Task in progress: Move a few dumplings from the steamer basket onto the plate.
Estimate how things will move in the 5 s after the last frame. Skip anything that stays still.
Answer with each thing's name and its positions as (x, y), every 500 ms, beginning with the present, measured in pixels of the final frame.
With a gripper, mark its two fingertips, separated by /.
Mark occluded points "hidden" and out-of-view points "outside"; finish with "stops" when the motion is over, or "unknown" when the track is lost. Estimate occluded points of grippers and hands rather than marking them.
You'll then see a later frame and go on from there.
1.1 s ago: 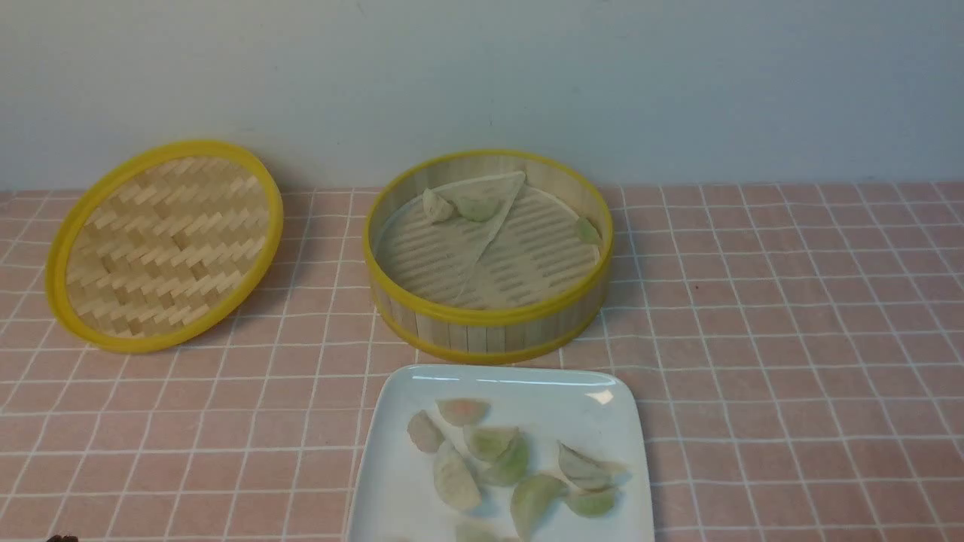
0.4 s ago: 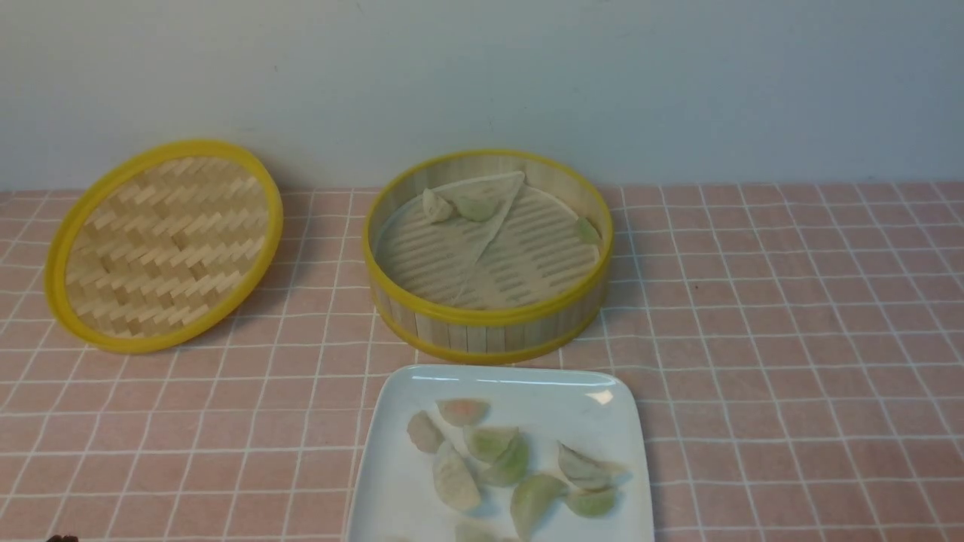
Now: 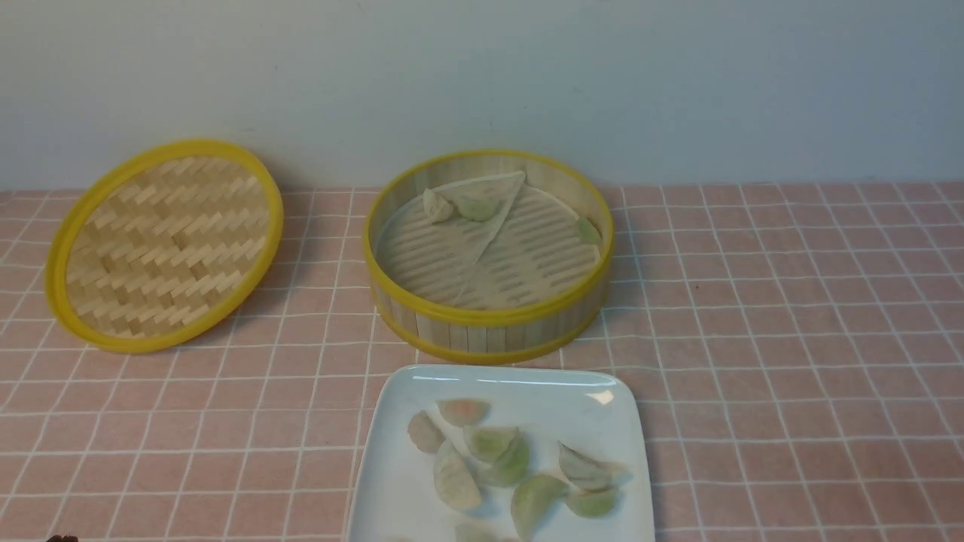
green dumpling: (586, 230) (586, 230) (586, 230) (586, 230) hidden hidden (605, 229) (577, 226) (587, 223) (592, 227) (586, 266)
yellow-rimmed bamboo steamer basket: (488, 254) (488, 254) (488, 254) (488, 254) (488, 254) (495, 253) (508, 252) stops
robot's right gripper: outside outside (837, 306)/(838, 306) (628, 217)/(629, 217) (546, 202)/(576, 189) (552, 217)/(597, 202) (560, 227)/(603, 211) (506, 243)/(548, 223) (539, 222)/(582, 199) (561, 223)/(604, 206) (574, 228)/(592, 221)

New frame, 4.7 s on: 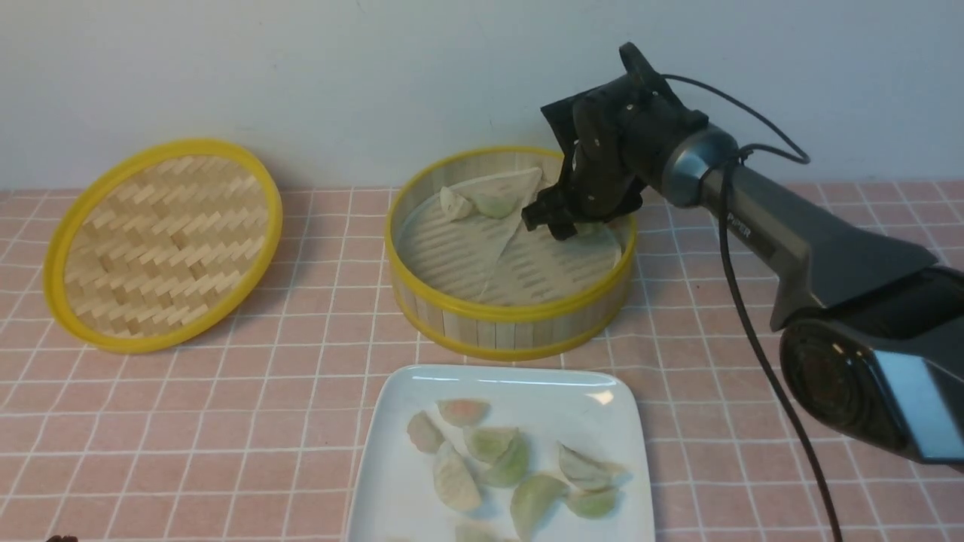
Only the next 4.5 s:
green dumpling: (593, 233) (580, 295) (567, 357) (554, 409) (547, 421) stops
robot's right gripper: (562, 231)/(600, 216) (580, 200)/(600, 193) (511, 235)/(534, 228) (529, 419)/(571, 395) (557, 267)/(565, 264) (944, 120)/(944, 120) outside outside outside outside

